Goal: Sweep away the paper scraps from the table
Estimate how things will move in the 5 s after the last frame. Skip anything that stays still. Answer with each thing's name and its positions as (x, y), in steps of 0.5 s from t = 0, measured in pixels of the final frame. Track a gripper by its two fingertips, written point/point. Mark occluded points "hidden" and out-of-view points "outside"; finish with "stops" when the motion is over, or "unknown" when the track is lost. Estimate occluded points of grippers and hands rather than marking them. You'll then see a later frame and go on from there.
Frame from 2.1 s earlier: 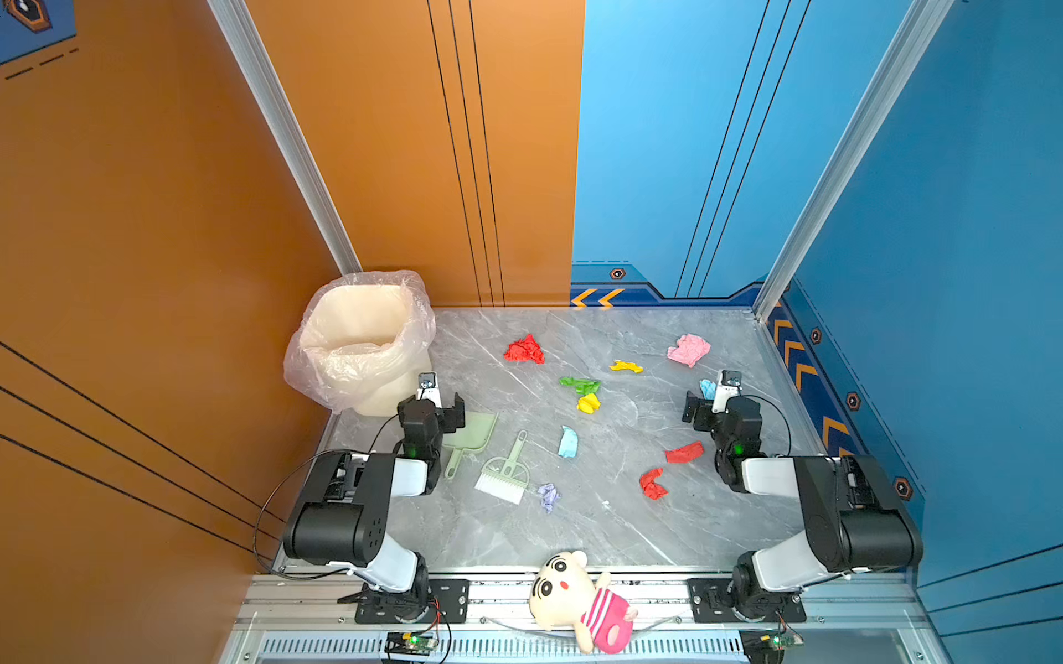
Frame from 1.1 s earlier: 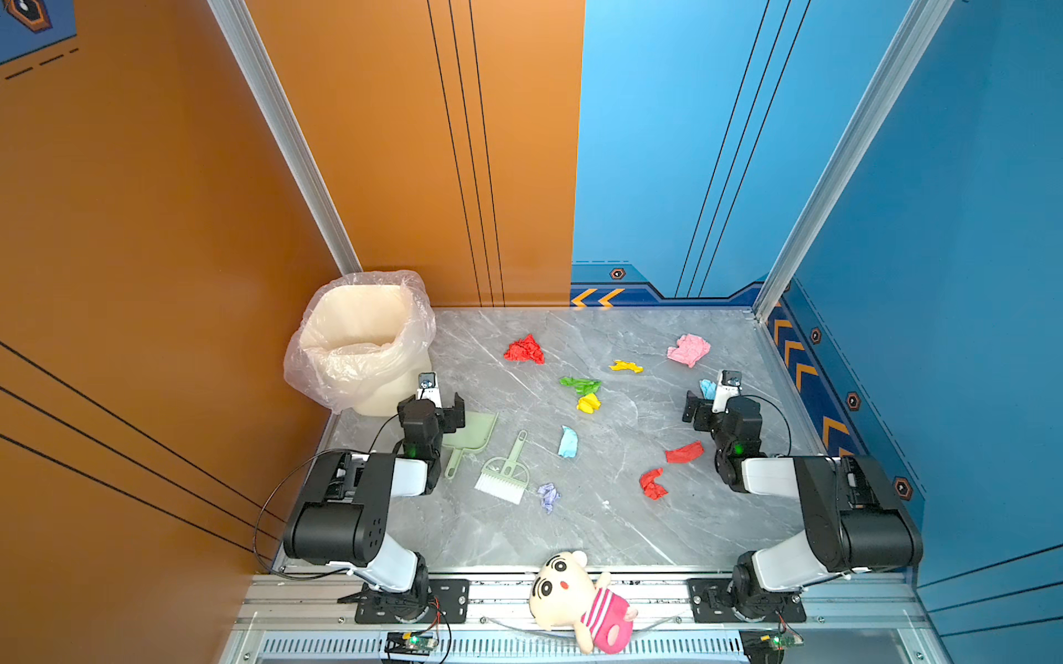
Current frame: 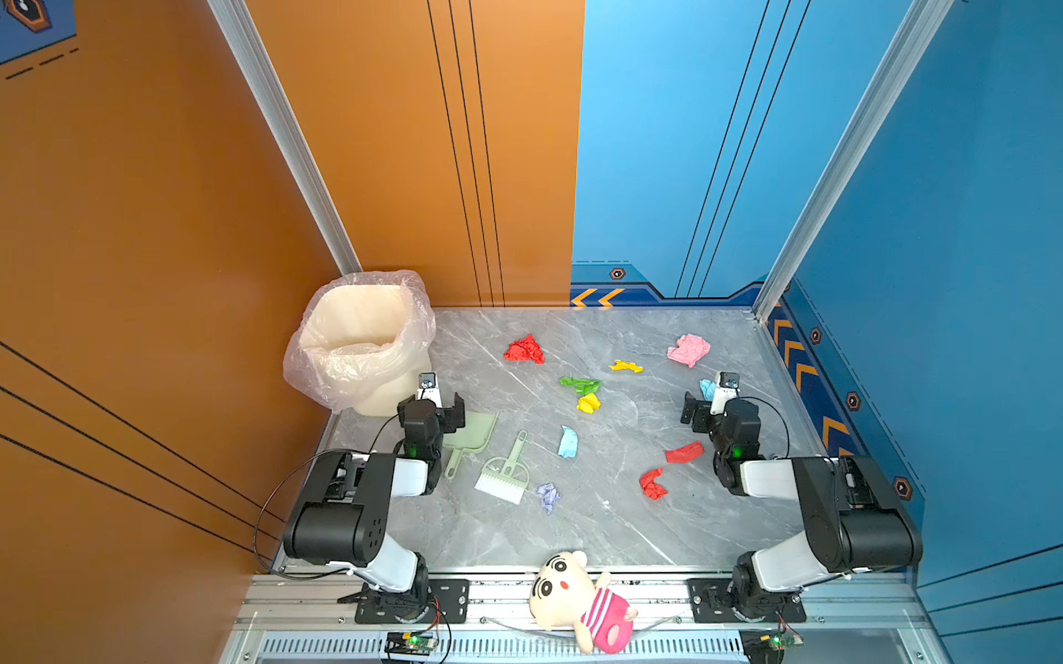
robot's left gripper: (417, 397)/(455, 396) (422, 400)/(461, 400) (420, 392)/(461, 393) (440, 391)/(482, 395) (457, 409)/(499, 414) (448, 425)/(491, 424) (445, 435)/(488, 435) (463, 438)/(505, 441) (482, 441)/(522, 449) (491, 447)/(530, 458) (495, 452)/(523, 460)
robot's right gripper: (687, 395)/(728, 398) (686, 396)/(728, 398) (685, 375)/(728, 375) (659, 379)/(699, 373) (635, 383)/(671, 372) (620, 388)/(654, 376) (613, 394)/(645, 379) (609, 399)/(641, 383) stops

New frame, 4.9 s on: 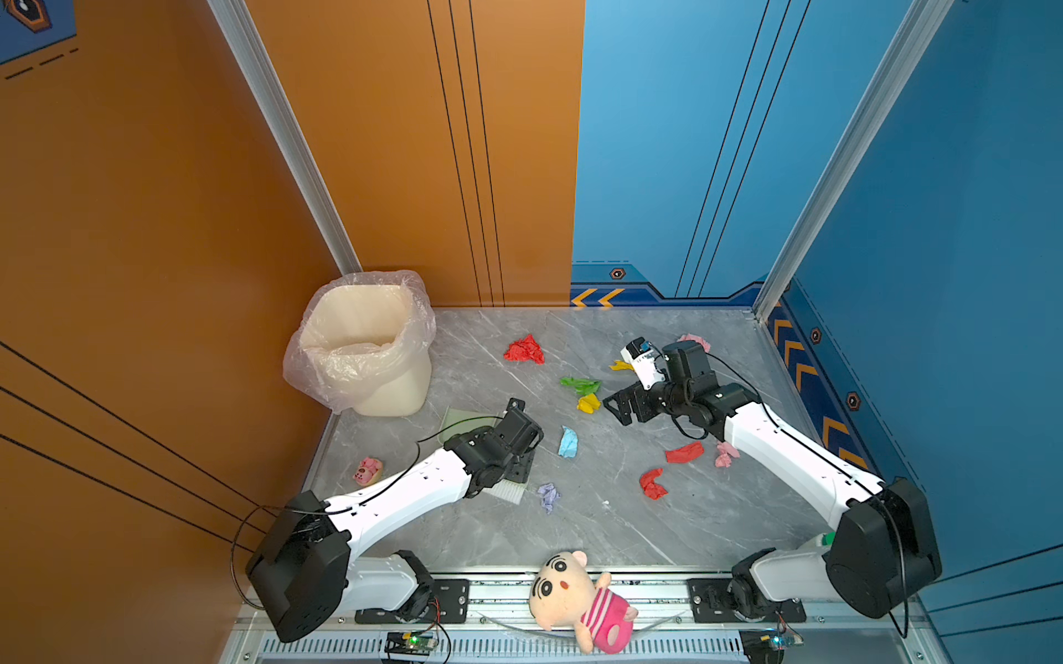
pale green hand brush: (505, 473) (505, 473) (505, 473) (505, 473) (505, 473) (505, 474) (506, 476) (511, 479) (517, 476) (525, 467) (543, 453)
robot's left gripper: (494, 450)/(523, 459) (498, 459)/(521, 466) (500, 465)/(522, 473) (499, 469)/(521, 476) (502, 470)/(523, 477) (505, 471)/(526, 478) (502, 477)/(522, 483) (506, 479)/(521, 483) (509, 479)/(518, 482) (517, 466)/(526, 471) (540, 449)/(548, 454)
robot's right gripper: (605, 403)/(636, 387) (603, 405)/(635, 389) (602, 408)/(633, 392) (601, 409)/(632, 393) (600, 407)/(631, 391) (598, 407)/(629, 391) (597, 406)/(628, 390) (596, 407)/(627, 390) (596, 408)/(627, 391) (596, 421)/(621, 399) (599, 428)/(611, 402)

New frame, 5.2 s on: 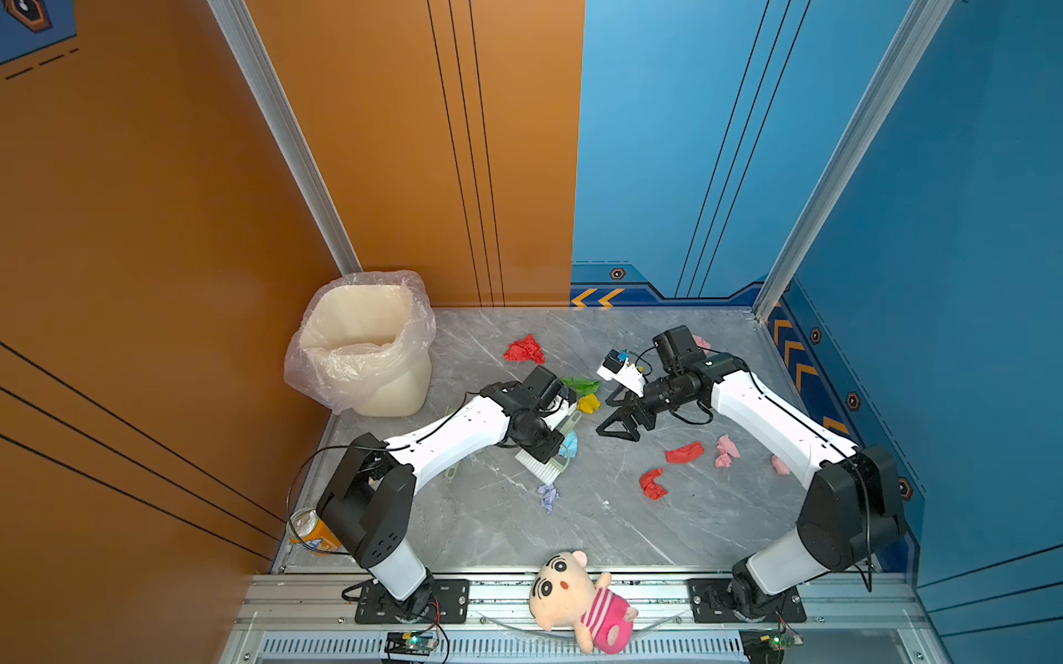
pale green hand brush: (550, 448) (573, 447) (582, 445) stops
robot's left gripper: (547, 447)/(554, 452) (568, 442)/(573, 449) (578, 441)/(582, 448) (584, 440)/(587, 446) stops

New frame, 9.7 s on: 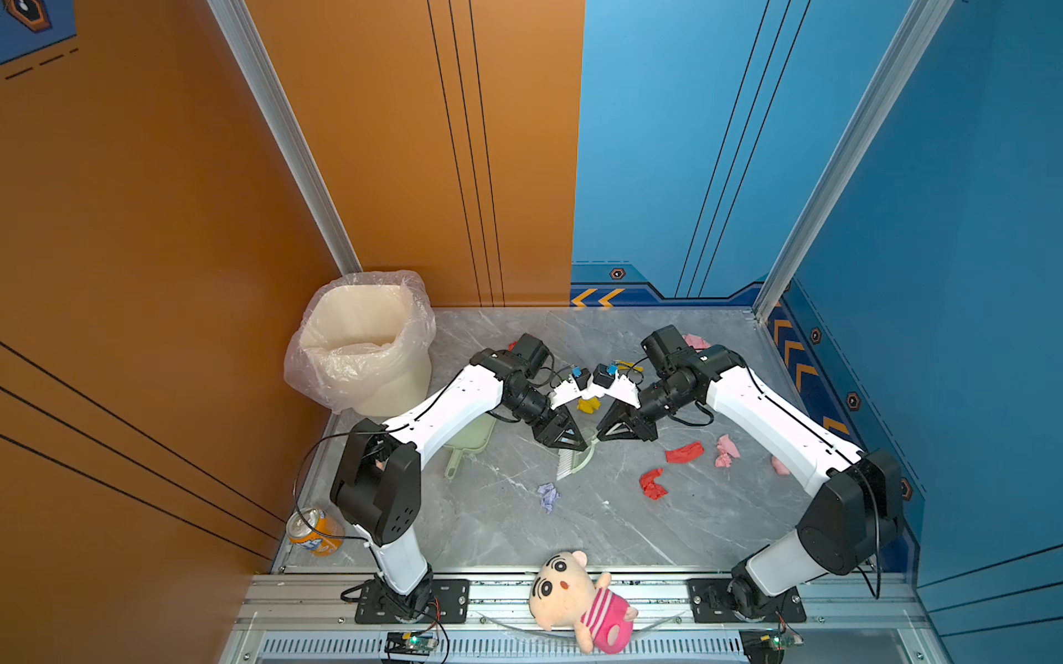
pale green hand brush: (583, 447) (584, 445) (585, 440) (583, 435) (580, 428) (575, 417) (572, 414) (569, 419) stops
robot's left gripper: (580, 438)/(584, 447) (568, 429)/(574, 439) (518, 422)/(531, 431) (468, 451)/(487, 453) (447, 458)/(468, 455) (444, 466)/(465, 461) stops
robot's right gripper: (600, 437)/(600, 431) (601, 435)/(601, 429) (603, 430)/(603, 424) (600, 427)/(601, 421) (597, 419)/(598, 414) (591, 408)/(594, 404) (585, 409)/(588, 404) (583, 419)/(585, 413) stops

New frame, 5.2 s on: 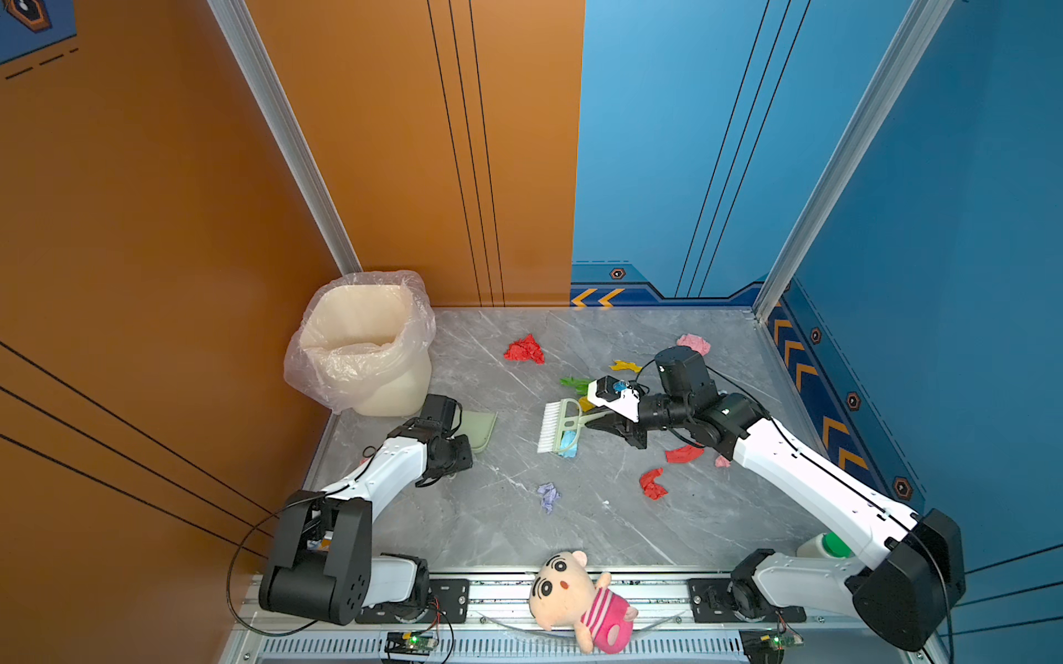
pale green hand brush: (568, 425) (568, 418) (568, 417) (570, 418) (570, 410) (570, 398) (565, 354) (563, 323) (556, 327) (554, 347) (546, 360)
pale green dustpan: (468, 438) (468, 438) (468, 436) (467, 428) (469, 425) (474, 422) (484, 417) (496, 412) (503, 410) stops
robot's left gripper: (451, 465)/(467, 459) (453, 464)/(468, 459) (457, 459)/(472, 455) (461, 451)/(475, 447) (465, 448)/(475, 446) (468, 448)/(476, 447) (477, 441)/(485, 441) (492, 431)/(499, 432) stops
robot's right gripper: (587, 424)/(588, 416) (587, 418)/(588, 410) (588, 417)/(589, 410) (589, 418)/(590, 410) (590, 417)/(591, 409) (589, 407)/(591, 399) (577, 357)/(581, 353) (571, 323)/(577, 321) (558, 328)/(564, 327) (555, 345)/(560, 344) (552, 355)/(558, 353)

